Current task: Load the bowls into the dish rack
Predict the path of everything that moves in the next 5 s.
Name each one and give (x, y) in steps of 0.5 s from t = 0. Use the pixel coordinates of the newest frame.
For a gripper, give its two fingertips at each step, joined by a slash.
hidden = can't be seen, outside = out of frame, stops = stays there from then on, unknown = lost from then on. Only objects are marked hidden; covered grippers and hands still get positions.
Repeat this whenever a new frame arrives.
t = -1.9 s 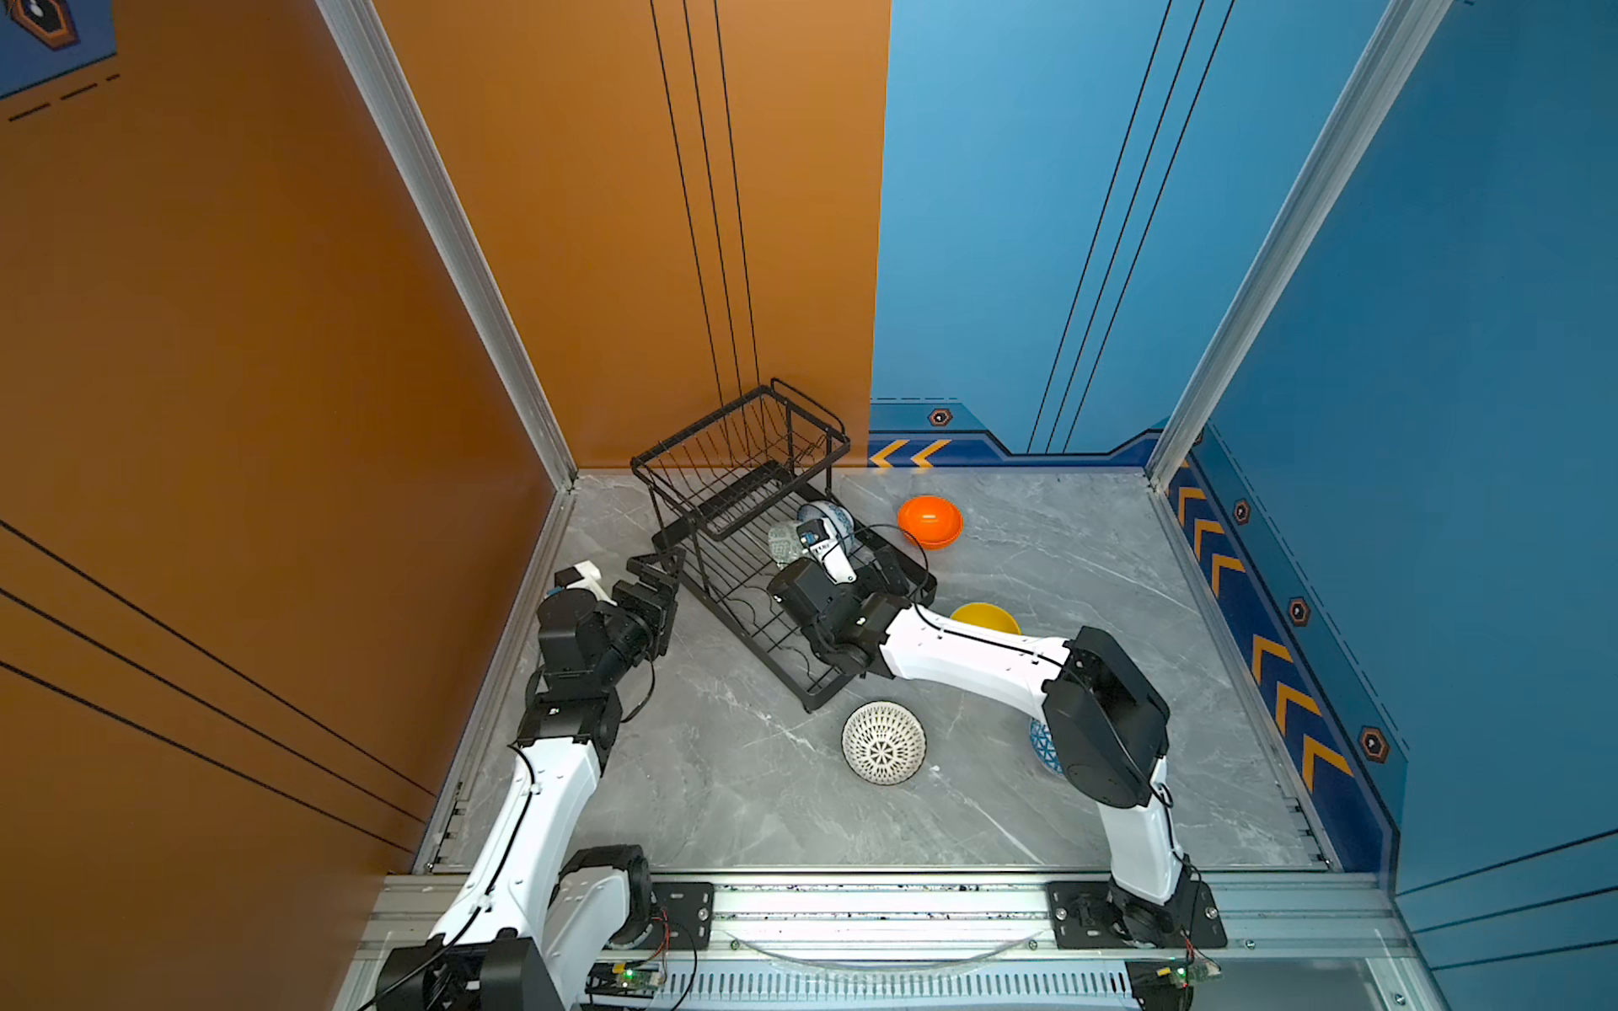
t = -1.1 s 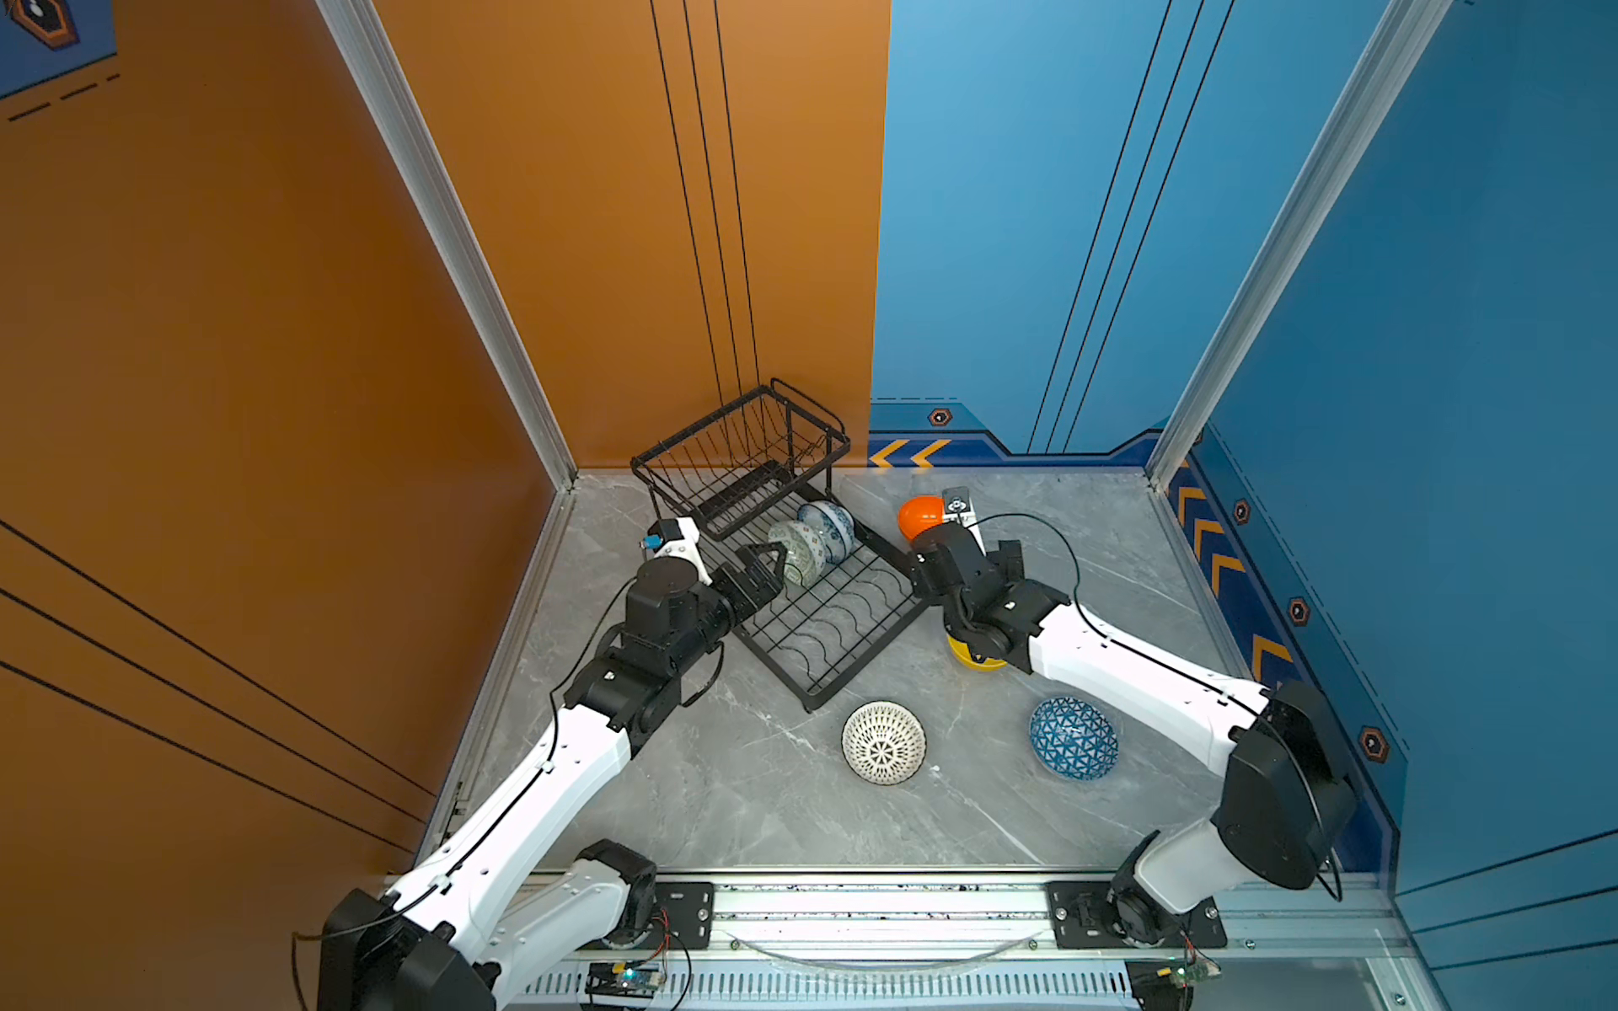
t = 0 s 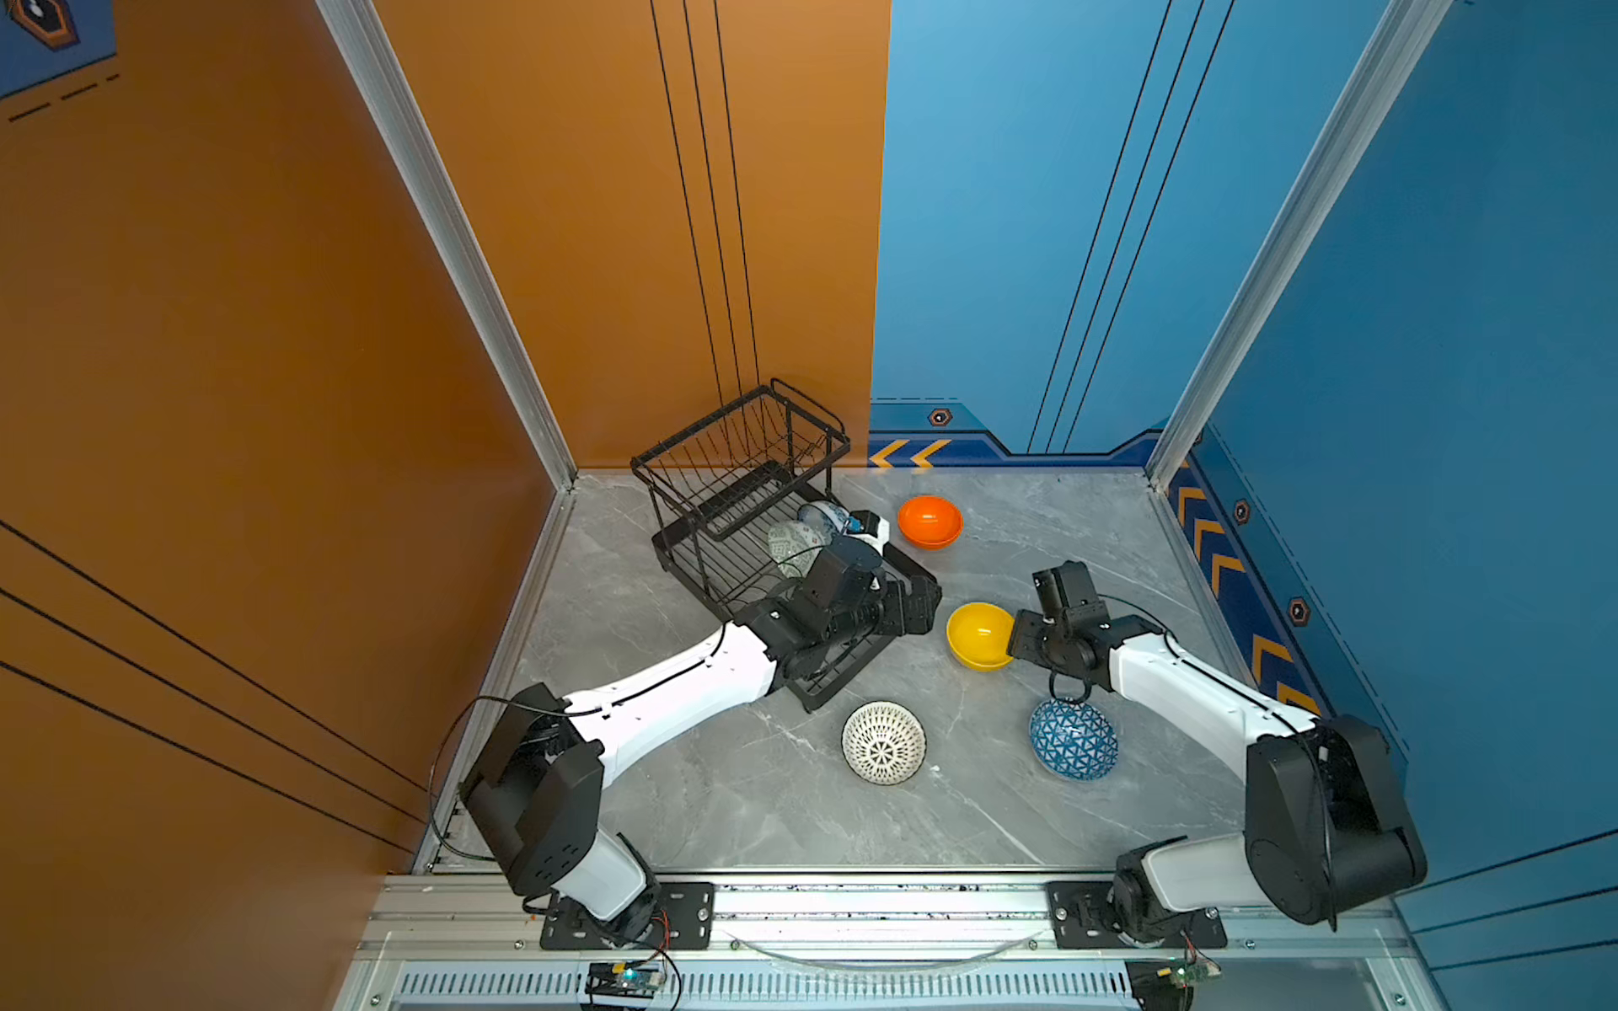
yellow bowl: (983, 634) (983, 634) (986, 637) (988, 622) (969, 593) (903, 583) (826, 579) (801, 571) hidden hidden hidden
robot's left gripper: (881, 591)/(941, 593) (890, 599)/(949, 601) (892, 609)/(950, 611) (874, 599)/(932, 598) (809, 598)/(864, 586) (736, 619)/(779, 590) (692, 642)/(714, 598) (731, 654)/(755, 616) (761, 627)/(781, 602) (768, 611)/(783, 593) (766, 602)/(781, 585)
robot's right gripper: (1015, 637)/(1054, 650) (1005, 646)/(1028, 654) (1008, 647)/(1018, 651) (1018, 640)/(1022, 641) (1015, 599)/(1020, 600) (947, 560)/(952, 559) (848, 564)/(851, 561) (828, 556)/(832, 553) (839, 540)/(843, 537) stops

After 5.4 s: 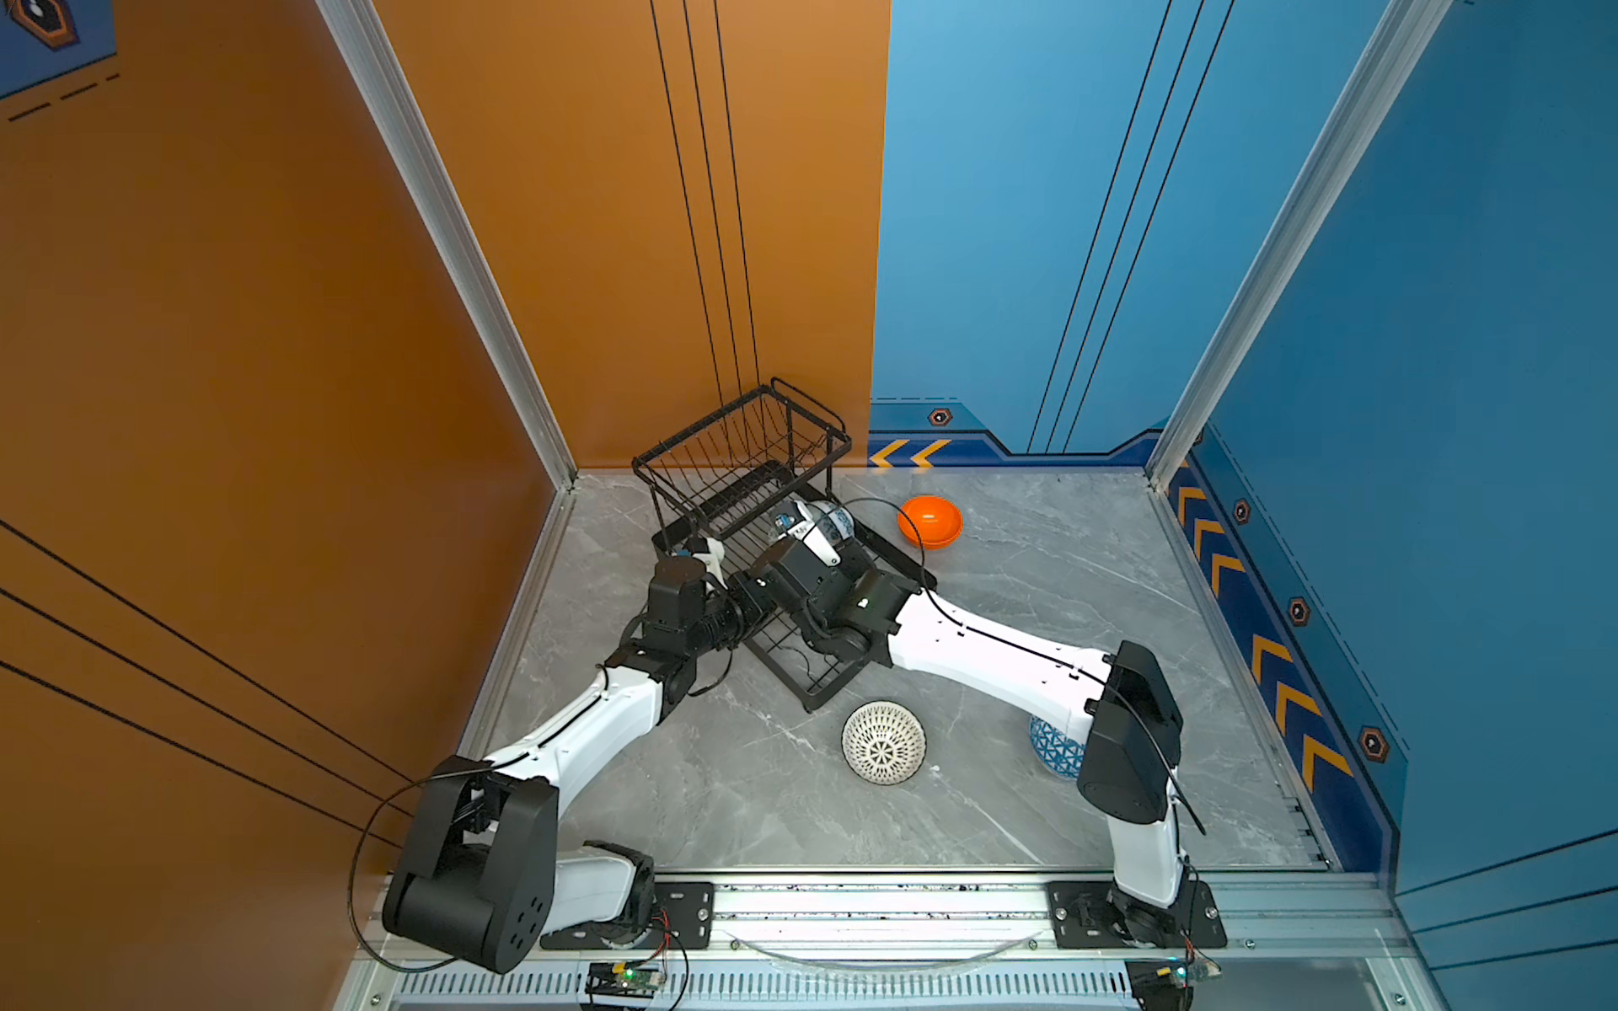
robot's left gripper: (779, 593)/(791, 580) (789, 596)/(794, 592) (795, 607)/(798, 605) (788, 594)/(790, 591) (790, 589)/(791, 586) (800, 596)/(802, 593) (812, 598)/(814, 595) (795, 608)/(802, 590) (734, 629)/(748, 589) (697, 651)/(707, 606) (746, 648)/(759, 618)
robot's right gripper: (837, 552)/(841, 550) (836, 557)/(840, 555) (833, 572)/(861, 560) (839, 580)/(889, 569) (837, 594)/(886, 589) (824, 591)/(863, 588) (850, 583)/(853, 583) (847, 583)/(851, 583) (856, 580)/(860, 580) (839, 594)/(843, 595) (836, 606)/(839, 606)

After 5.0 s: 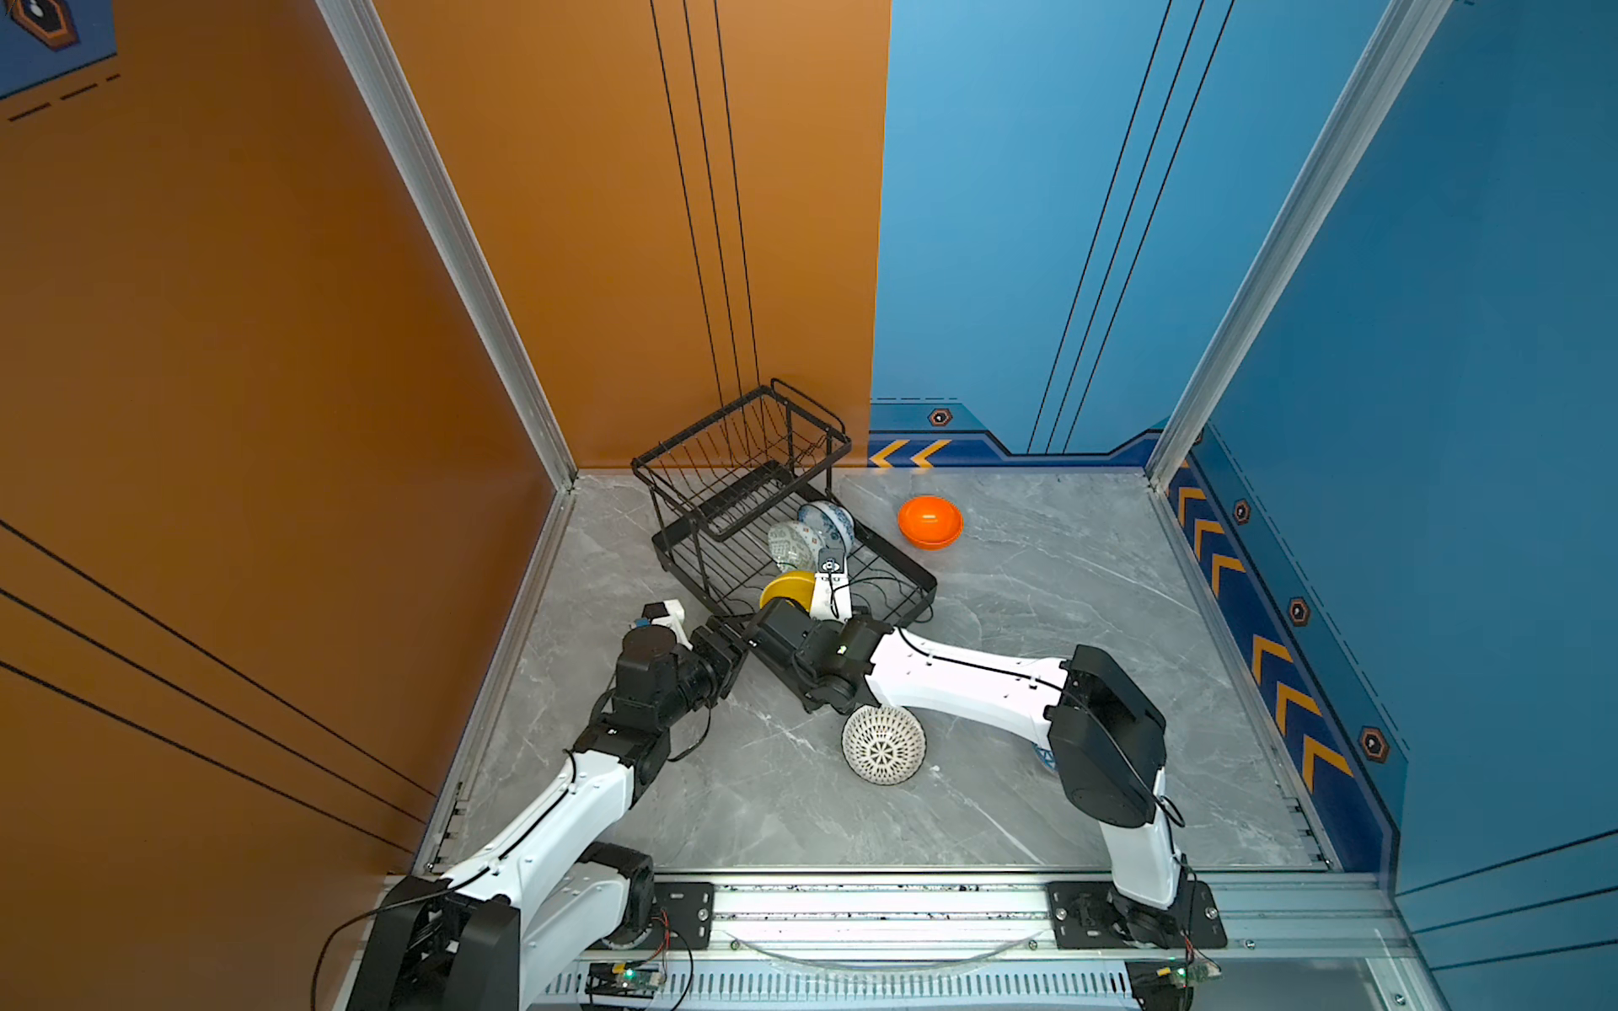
yellow bowl: (794, 604) (793, 598) (796, 596) (799, 594) (793, 587) (788, 581) (784, 579) stops
robot's left gripper: (746, 648)/(759, 618) (766, 620)/(773, 608) (781, 628)/(785, 623) (757, 619)/(774, 588) (693, 640)/(708, 597) (686, 653)/(697, 607) stops
robot's right gripper: (836, 606)/(839, 606) (830, 604)/(834, 605) (840, 608)/(844, 608) (843, 594)/(846, 594) (833, 599)/(837, 599) (824, 578)/(827, 578) stops

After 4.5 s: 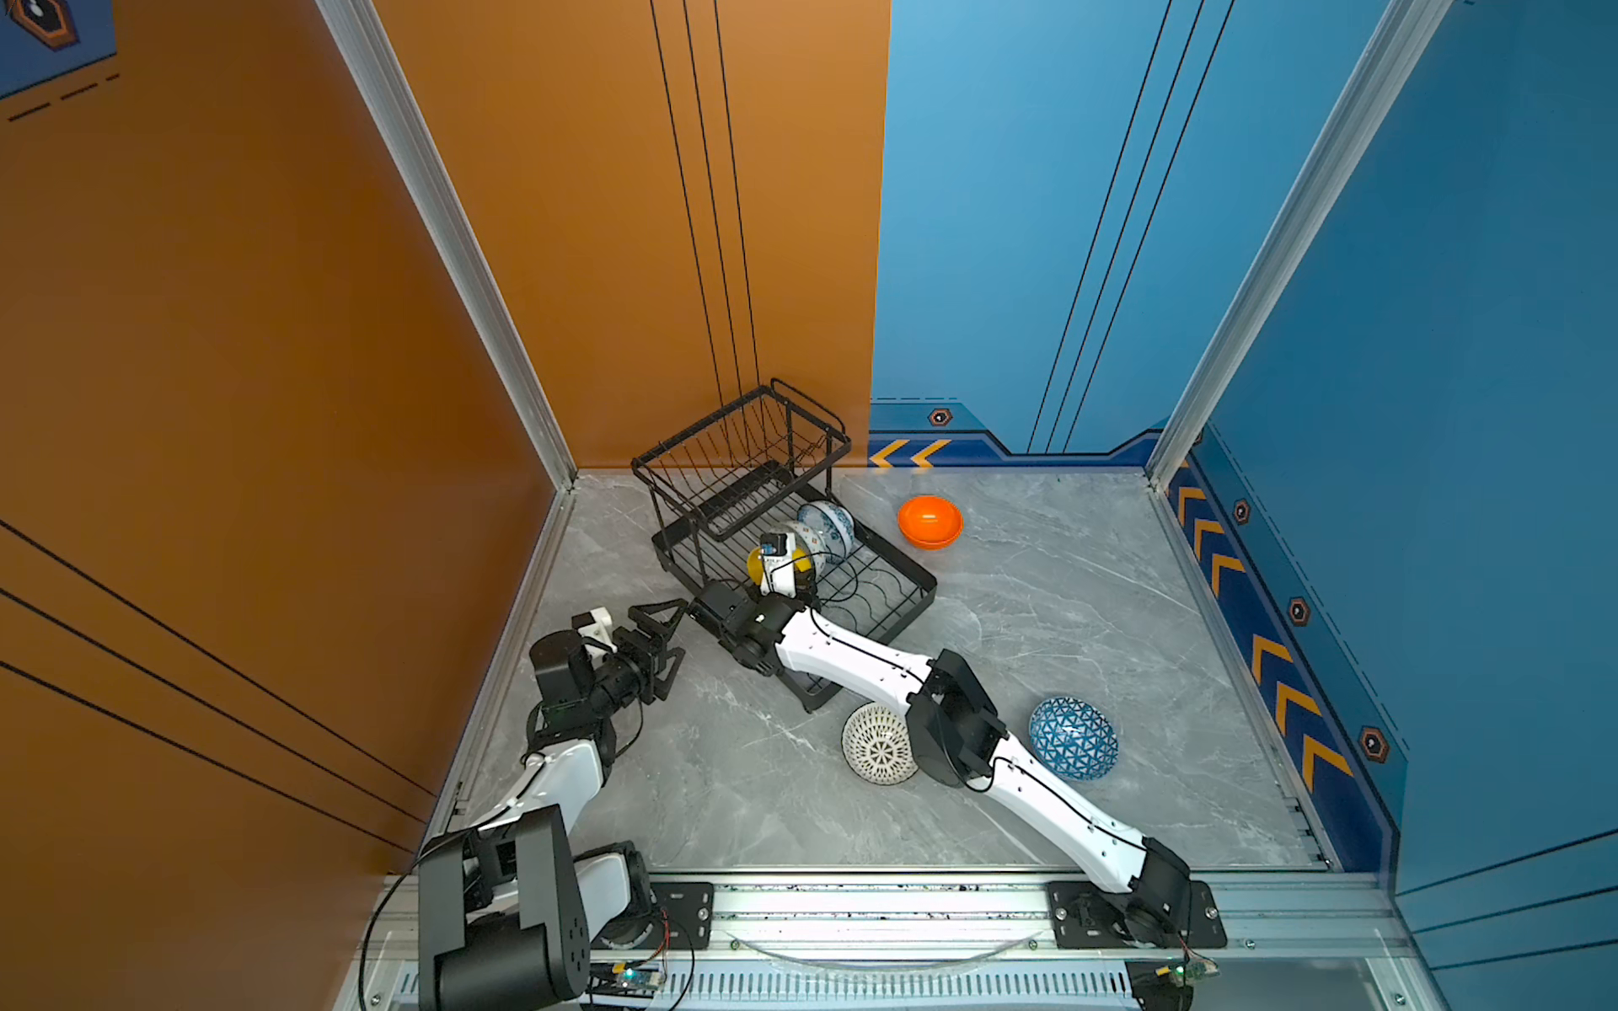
yellow bowl: (779, 569) (779, 569) (776, 569) (776, 569) (780, 571) (789, 570) (797, 569) (805, 574) stops
robot's left gripper: (682, 649)/(685, 603) (688, 651)/(688, 605) (690, 652)/(689, 606) (690, 653)/(689, 607) (692, 653)/(690, 608) (717, 655)/(722, 613) (759, 615)/(770, 594) (802, 594)/(808, 587) stops
robot's right gripper: (811, 571)/(813, 572) (812, 575)/(815, 576) (809, 580)/(812, 581) (810, 579)/(813, 580) (818, 582)/(821, 583) (832, 599)/(835, 599) (845, 571)/(848, 571) (855, 572)/(859, 571) (863, 573)/(866, 572) (845, 569)/(875, 568) (835, 595)/(879, 597)

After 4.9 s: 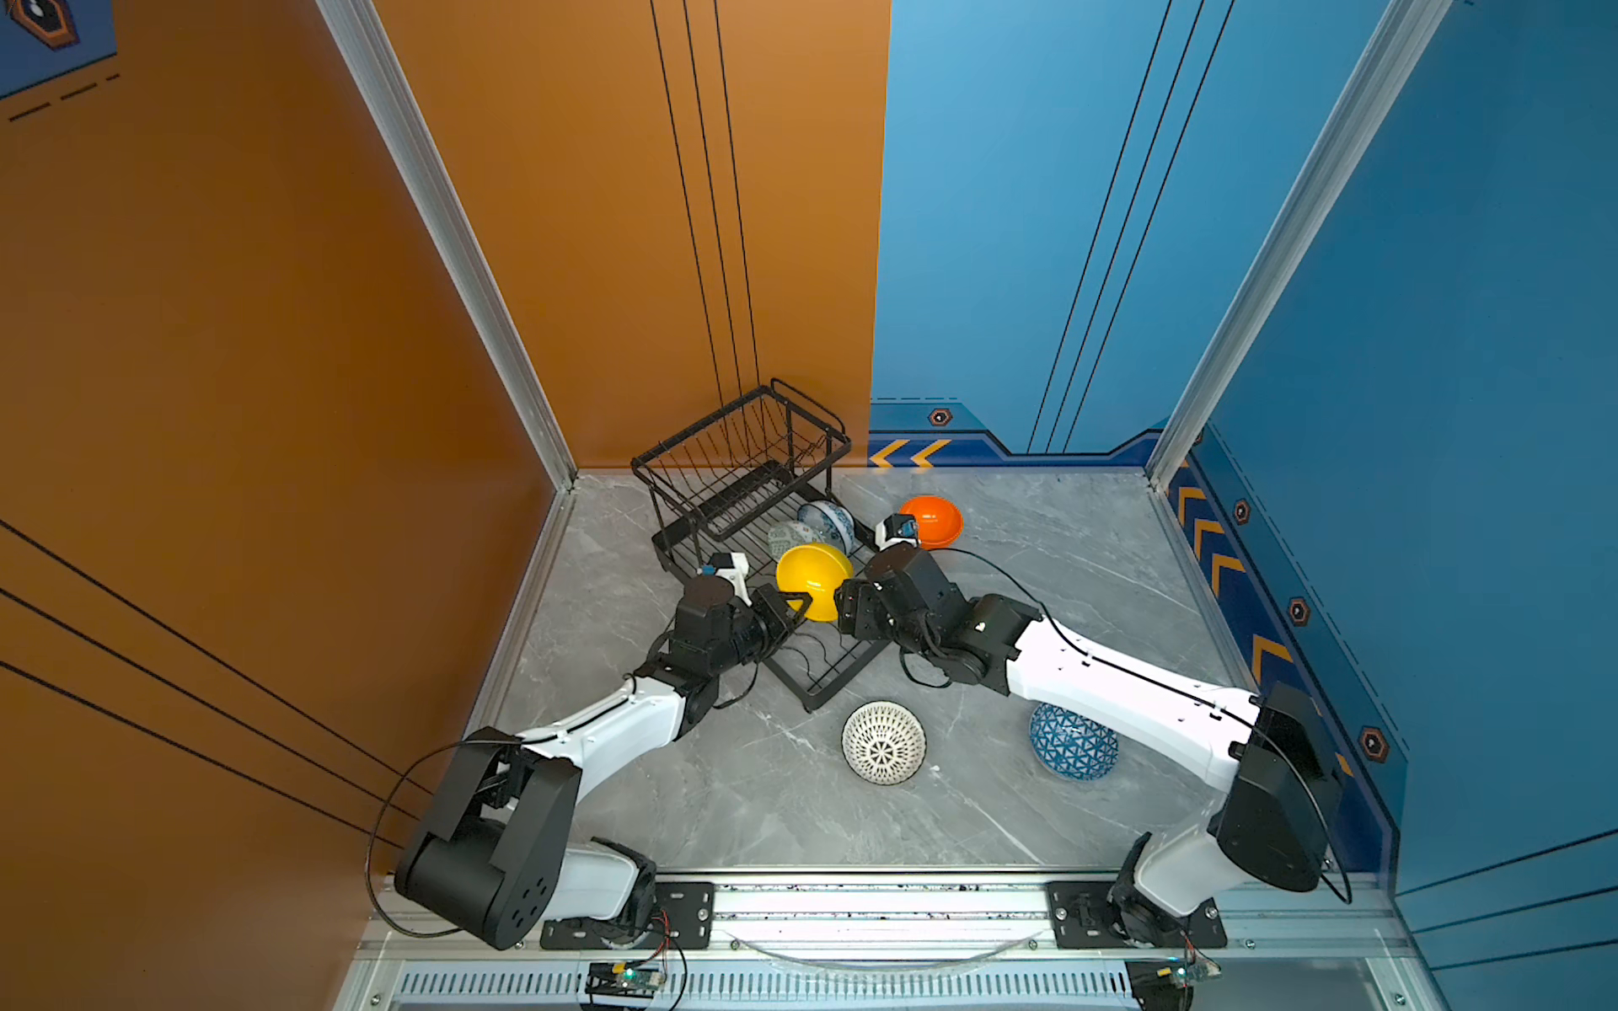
yellow bowl: (814, 581) (813, 579) (812, 577) (810, 578) (806, 581) (803, 585) (797, 584) (790, 581) (784, 580) (784, 588) (774, 579)
robot's left gripper: (807, 600)/(809, 597) (813, 598)/(815, 595) (809, 599)/(811, 595) (811, 597)/(813, 594) (812, 603)/(814, 600) (811, 609)/(813, 605) (780, 619)/(801, 589) (716, 652)/(735, 609) (695, 661)/(709, 615) stops
robot's right gripper: (837, 595)/(884, 596) (830, 586)/(856, 589) (840, 585)/(852, 586) (831, 563)/(860, 556) (832, 566)/(847, 558) (841, 568)/(847, 564) (848, 547)/(852, 545) (808, 569)/(810, 568) (796, 550)/(798, 548) (794, 563)/(795, 560) (777, 554)/(778, 552)

